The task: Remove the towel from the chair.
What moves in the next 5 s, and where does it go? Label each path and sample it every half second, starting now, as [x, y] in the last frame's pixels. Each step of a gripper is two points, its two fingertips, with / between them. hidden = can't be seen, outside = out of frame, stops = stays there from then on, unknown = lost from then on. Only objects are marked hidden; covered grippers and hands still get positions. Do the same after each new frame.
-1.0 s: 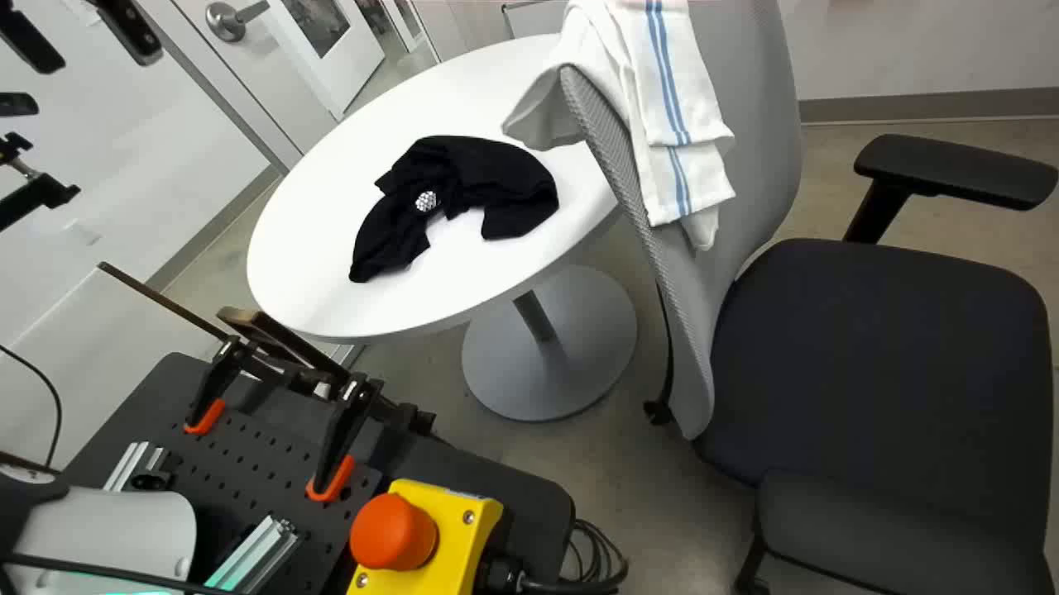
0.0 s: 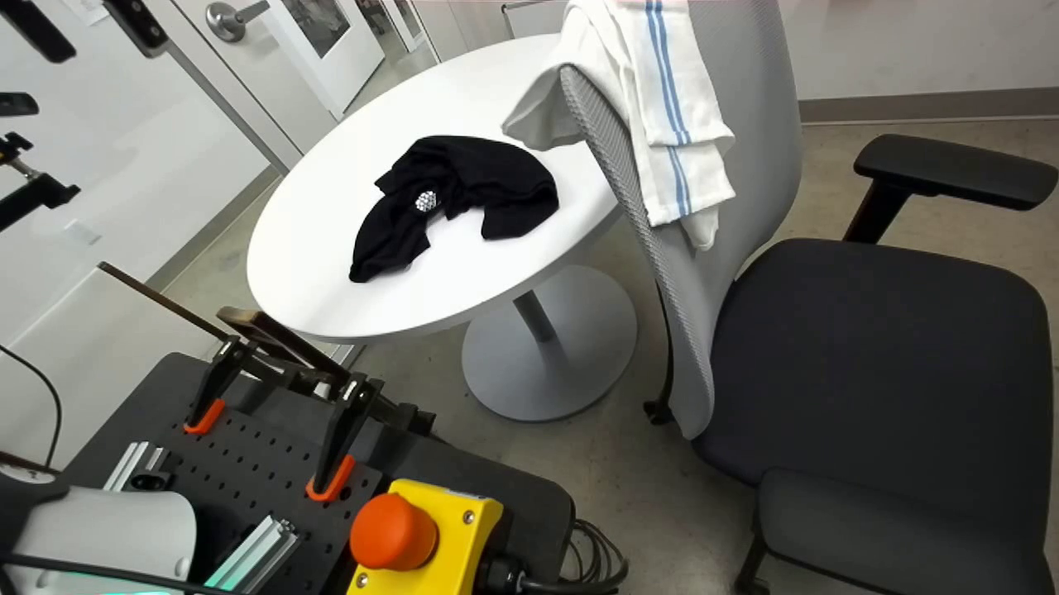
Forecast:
gripper: [158, 53]/[72, 59] [236, 10]/outside [362, 15]/outside outside outside outside [553, 201]/[570, 120] [543, 126]/[549, 53] [531, 86]/[531, 13] [555, 96]/[554, 30] [569, 91]/[568, 67]

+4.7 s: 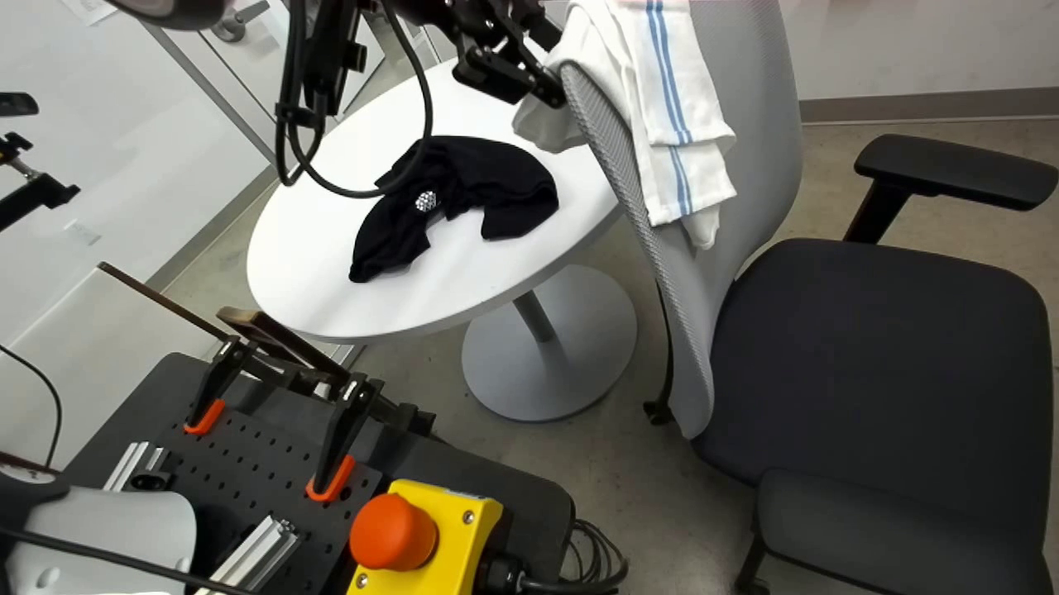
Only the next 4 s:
white towel with blue stripes: [640, 99] [640, 99] [635, 92] [576, 57] [483, 7] [294, 23] [311, 86] [343, 129] [362, 155]
gripper: [566, 97]/[565, 50] [568, 78]/[568, 74] [558, 45]/[558, 42] outside outside outside outside [249, 13]/[248, 11] [284, 47]/[282, 43]

